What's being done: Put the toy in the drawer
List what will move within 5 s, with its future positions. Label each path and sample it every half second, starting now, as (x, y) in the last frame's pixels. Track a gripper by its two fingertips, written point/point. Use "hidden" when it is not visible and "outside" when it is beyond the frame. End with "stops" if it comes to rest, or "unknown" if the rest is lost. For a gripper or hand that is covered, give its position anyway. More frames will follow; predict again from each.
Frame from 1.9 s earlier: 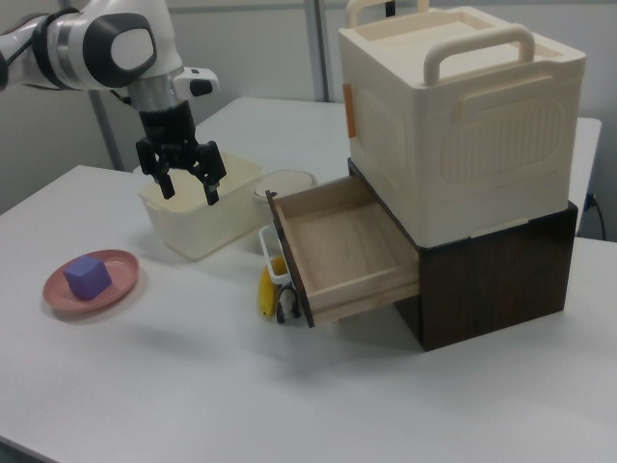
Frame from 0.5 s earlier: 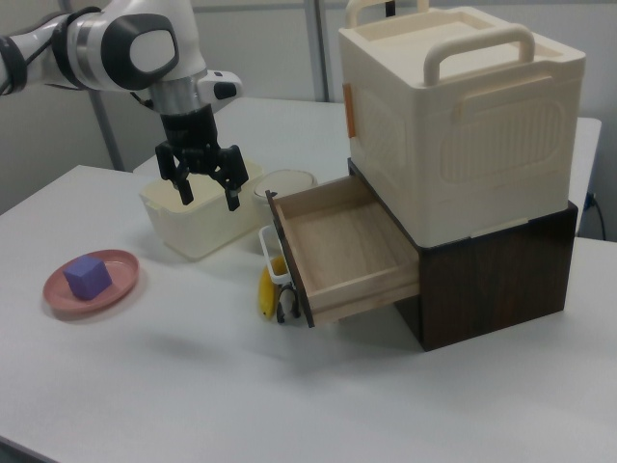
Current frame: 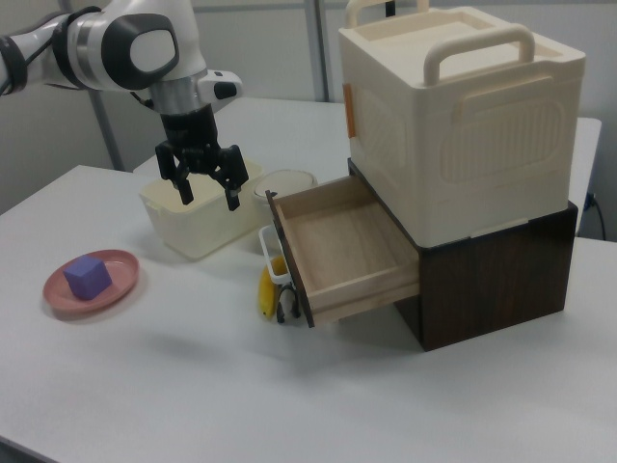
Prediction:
gripper: (234, 208)/(192, 203) (228, 212)/(186, 209) (210, 220)/(166, 217) (216, 243)/(175, 238) (231, 261)/(192, 259) (257, 273)/(218, 277) (269, 290)/(230, 298) (266, 306)/(233, 303) (268, 299)/(235, 291) (276, 306)/(244, 297) (286, 304)/(253, 294)

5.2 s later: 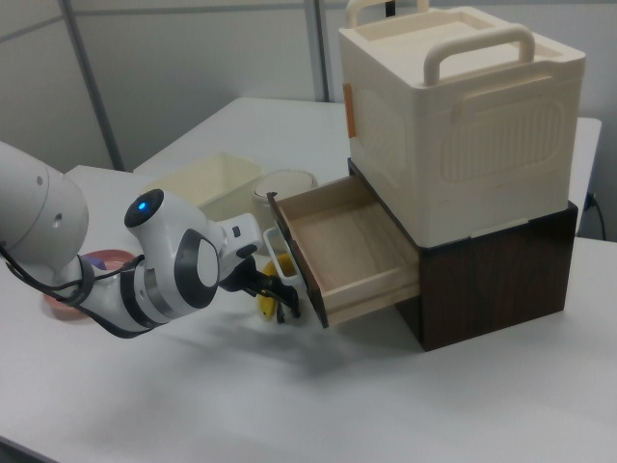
panda toy: (287, 302) (287, 301) (287, 301) (287, 299) (287, 295) (287, 290) stops
yellow banana: (271, 283) (270, 276) (269, 269) (266, 264) (257, 267) (248, 269) (241, 271) (236, 272) stops
gripper: (292, 302)/(258, 293) (294, 306)/(261, 298) (298, 306)/(266, 299) (292, 310)/(263, 303) (290, 313)/(263, 307) (279, 307)/(266, 305) (273, 306)/(273, 306) (285, 302)/(264, 297) (285, 285)/(252, 275) (281, 282)/(250, 269) (245, 282)/(219, 269)

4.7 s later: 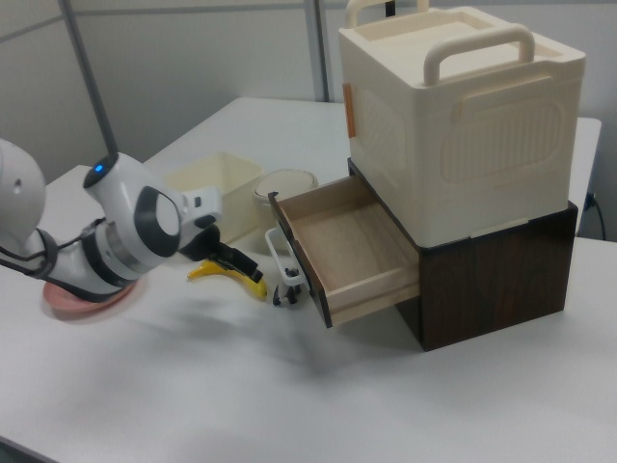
gripper: (261, 278)/(232, 266) (225, 276)/(202, 262) (179, 241)/(147, 226) (172, 244)/(140, 228) (190, 262)/(158, 244) (227, 282)/(194, 268) (267, 297)/(232, 285) (284, 298)/(249, 284) (302, 288)/(267, 274) (307, 288)/(272, 274) (298, 287)/(282, 282)

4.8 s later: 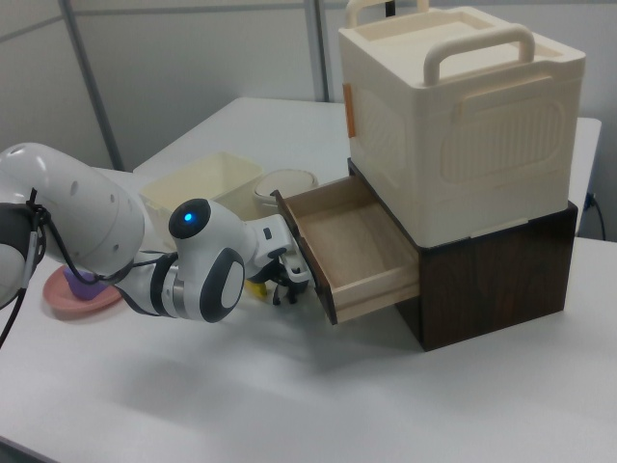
panda toy: (288, 287) (264, 289) (240, 292) (227, 236) (214, 179) (243, 171) (300, 196) (340, 216) (346, 223) (351, 230) (350, 230)
gripper: (304, 288)/(277, 278) (285, 292)/(269, 288) (255, 294)/(239, 290) (225, 254)/(213, 248) (202, 179)/(189, 171) (275, 174)/(261, 165) (322, 198)/(309, 189) (368, 229)/(354, 220) (369, 234)/(355, 227) (367, 242)/(337, 229) (326, 227)/(296, 210)

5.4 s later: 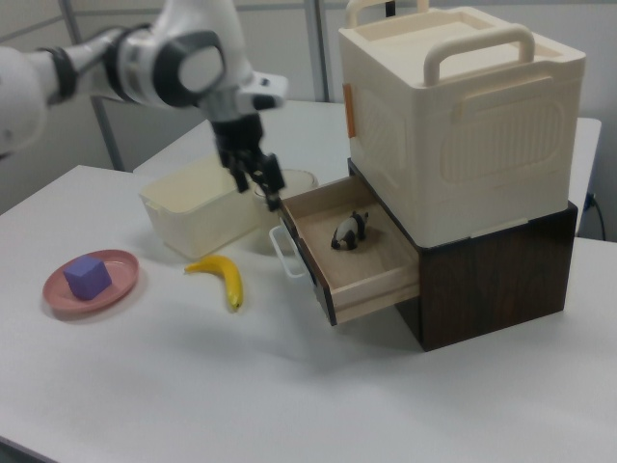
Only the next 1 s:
gripper: (275, 209)/(247, 192) (192, 192)/(155, 183) (212, 201)/(173, 188)

